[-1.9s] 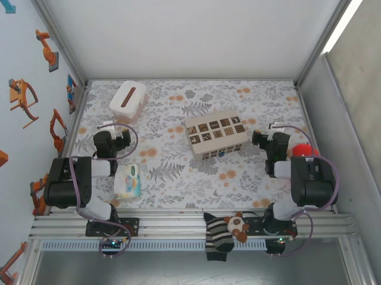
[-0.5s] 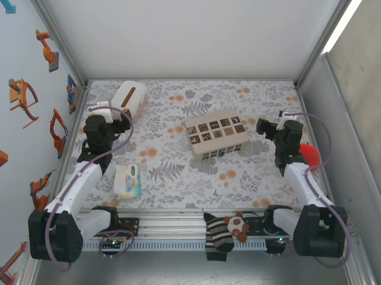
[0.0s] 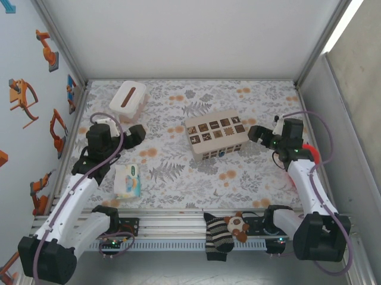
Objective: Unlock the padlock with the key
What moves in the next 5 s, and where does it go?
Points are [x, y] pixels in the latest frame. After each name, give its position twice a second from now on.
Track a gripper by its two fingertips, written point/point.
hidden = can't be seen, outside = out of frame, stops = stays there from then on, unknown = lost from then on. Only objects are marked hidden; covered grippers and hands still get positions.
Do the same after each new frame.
beige box with picture squares: [217, 135] [217, 135] [209, 135] [202, 134] [199, 133] [200, 131] stops
small blue padlock: [221, 153] [221, 153] [215, 152] [209, 151] [206, 149] stops
robot's left gripper: [124, 133]/[142, 128] [166, 147]/[181, 140] [174, 145]/[187, 136] [162, 139]/[174, 129] [171, 144]/[183, 133] [170, 131]/[181, 121] [155, 136]/[168, 126] [152, 135]/[165, 125] [148, 135]/[161, 124] [136, 130]/[150, 120] [144, 130]/[153, 118]
robot's right gripper: [252, 131]/[270, 137] [240, 130]/[255, 138] [220, 119]/[235, 125] [207, 116]/[223, 120] [222, 141]/[237, 140] [212, 183]/[222, 179] [211, 194]/[217, 190] [214, 194]/[217, 192] [215, 194]/[217, 193] [215, 184]/[215, 184] [210, 145]/[210, 145]

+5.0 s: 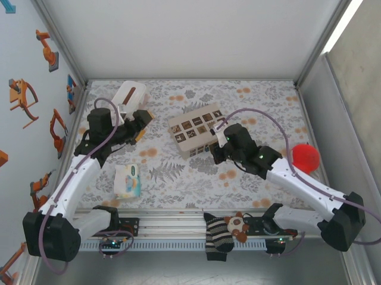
small metal key: hidden [192, 128] [189, 126] [185, 124] [186, 124] [180, 120] [175, 117] stops
robot's left gripper: [144, 130]/[153, 118] [165, 127]/[167, 114] [181, 125]/[182, 114] [188, 123]/[188, 116] [188, 119]/[188, 119] [186, 120]/[186, 119] [173, 108]/[173, 108] [176, 104]/[176, 104] stops
robot's right gripper: [210, 146]/[210, 146] [196, 130]/[196, 130] [190, 128]/[190, 128] [187, 126]/[187, 126] [187, 125]/[187, 125] [189, 126]/[192, 123] [187, 122]/[193, 117] [179, 123]/[184, 118] [176, 120]/[179, 116] [173, 117]/[175, 115] [174, 116]/[174, 115]

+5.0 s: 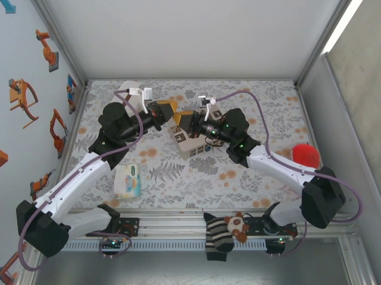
beige box with picture squares: [201, 131] [201, 131] [201, 131] [201, 131] [201, 131] [201, 131] [201, 131] [193, 129] [182, 128] [174, 128] [174, 128]
small blue padlock: [208, 148] [208, 148] [208, 148] [208, 148] [208, 148] [208, 148] [208, 148] [195, 147] [180, 146] [172, 145] [172, 145]
small metal key: [176, 115] [175, 115] [197, 118] [217, 123] [237, 129] [247, 132] [248, 132] [248, 133] stops
robot's left gripper: [177, 104]/[177, 104] [169, 101]/[175, 106] [153, 108]/[165, 114] [163, 127]/[175, 131] [184, 145]/[196, 148] [197, 150]/[209, 151] [193, 142]/[206, 141] [183, 139]/[197, 137] [155, 132]/[169, 128] [173, 123]/[186, 122] [185, 125]/[196, 124]
robot's right gripper: [174, 116]/[174, 115] [177, 116]/[177, 116] [200, 122]/[200, 122] [226, 124]/[226, 124] [242, 134]/[242, 134] [248, 139]/[249, 139] [249, 139]/[249, 139] [248, 140]/[248, 140] [247, 140]/[247, 140] stops

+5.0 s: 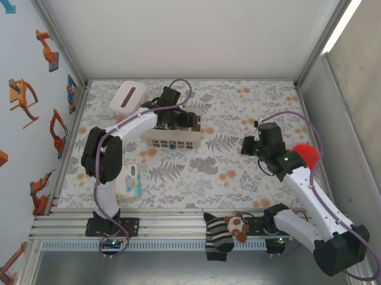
beige box with picture squares: [174, 128] [182, 134] [185, 138] [185, 138] [185, 138] [188, 136] [194, 132] stops
small blue padlock: [172, 145] [177, 153] [178, 157] [178, 157] [178, 157] [180, 154] [188, 149] [189, 149] [189, 149] hidden hidden
small metal key: [245, 134] [245, 134] [239, 134] [228, 132] hidden hidden hidden hidden hidden hidden hidden
robot's left gripper: [185, 125]/[196, 124] [194, 133]/[205, 134] [190, 134]/[202, 135] [159, 153]/[173, 152] [162, 150]/[175, 146] [167, 149]/[179, 144] [176, 142]/[187, 138] [176, 153]/[187, 153] [180, 149]/[189, 153] [182, 151]/[190, 156] [186, 148]/[194, 153]
robot's right gripper: [246, 141]/[246, 141] [246, 142]/[246, 142] [241, 141]/[241, 141] [231, 137]/[231, 137] [206, 140]/[206, 140] [197, 135]/[197, 135] [209, 133]/[209, 133] stops

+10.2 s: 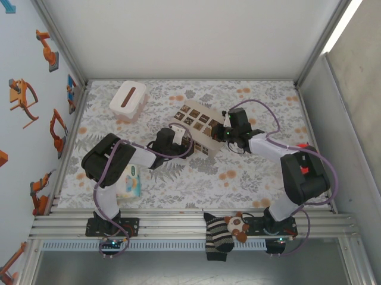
beige box with picture squares: [198, 128] [199, 128] [201, 128] [204, 127] stops
small metal key: hidden hidden hidden [210, 154] [207, 152] [205, 149] [204, 147] [203, 146] stops
robot's left gripper: [191, 146]/[195, 147] [191, 146]/[194, 147] [192, 144]/[195, 145] [195, 142]/[198, 143] [197, 142]/[199, 142] stops
robot's right gripper: [211, 132]/[211, 132] [213, 130]/[213, 130] [213, 147]/[213, 147] [210, 157]/[210, 157] [208, 155]/[208, 155] [207, 152]/[207, 152] [206, 151]/[206, 151] [205, 150]/[205, 149] stops

